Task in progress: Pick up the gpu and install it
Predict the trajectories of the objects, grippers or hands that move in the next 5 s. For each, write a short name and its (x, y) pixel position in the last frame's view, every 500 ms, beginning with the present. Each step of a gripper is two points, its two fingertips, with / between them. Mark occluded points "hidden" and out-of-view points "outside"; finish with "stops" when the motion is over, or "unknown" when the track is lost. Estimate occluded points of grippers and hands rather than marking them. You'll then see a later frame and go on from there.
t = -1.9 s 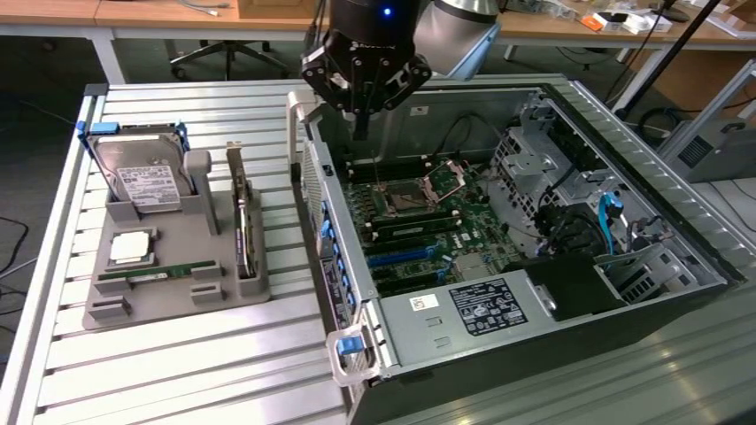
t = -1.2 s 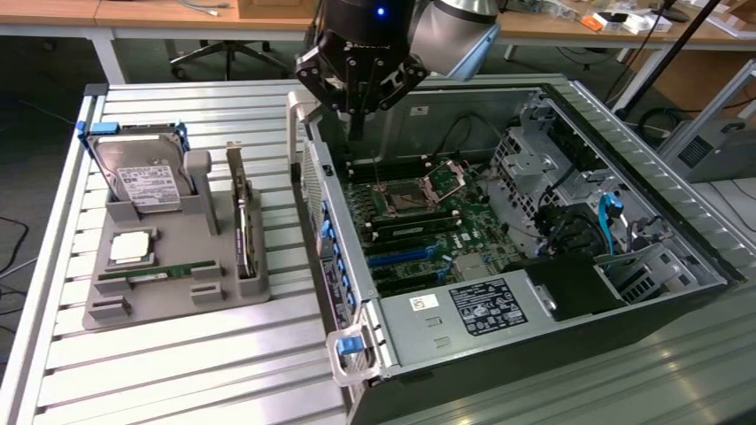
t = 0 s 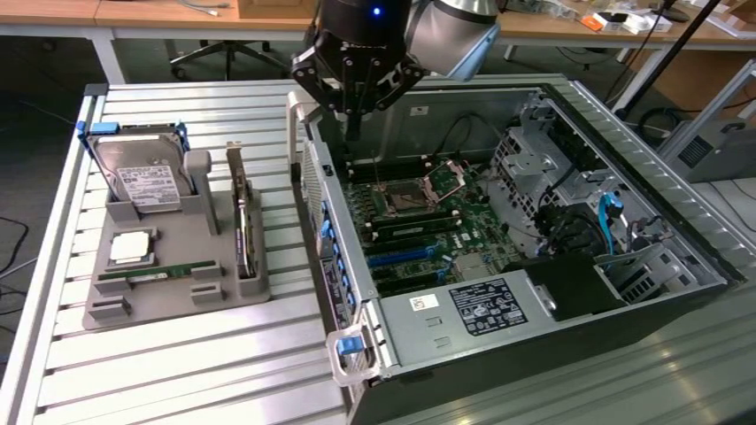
gripper: (351, 134)/(350, 134) (349, 134)/(349, 134) (349, 134)/(348, 134) (348, 134)/(347, 134) (344, 134)/(344, 134) (338, 135)/(338, 135) (335, 135)/(334, 135) (334, 135)/(334, 135) stops

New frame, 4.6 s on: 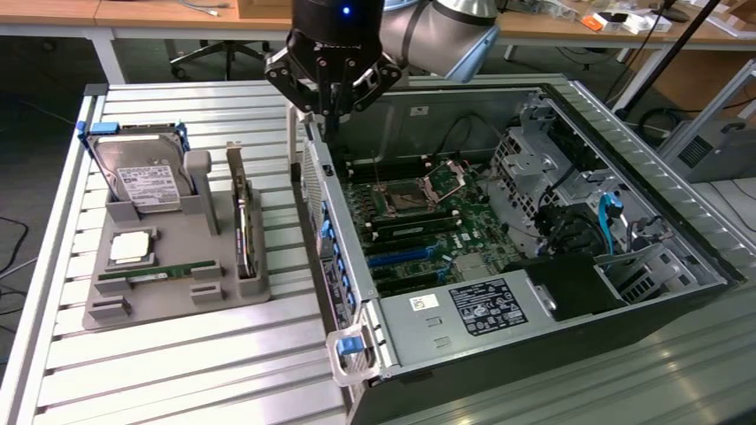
gripper: (330, 135)/(330, 135) (328, 136)/(328, 136) (327, 136)/(326, 136) (326, 136)/(326, 136) (325, 136)/(324, 136) (322, 136)/(322, 136) (319, 136)/(319, 136) (317, 136)/(316, 136) (312, 137)/(312, 137) (307, 137)/(306, 137) (303, 137)/(302, 137)

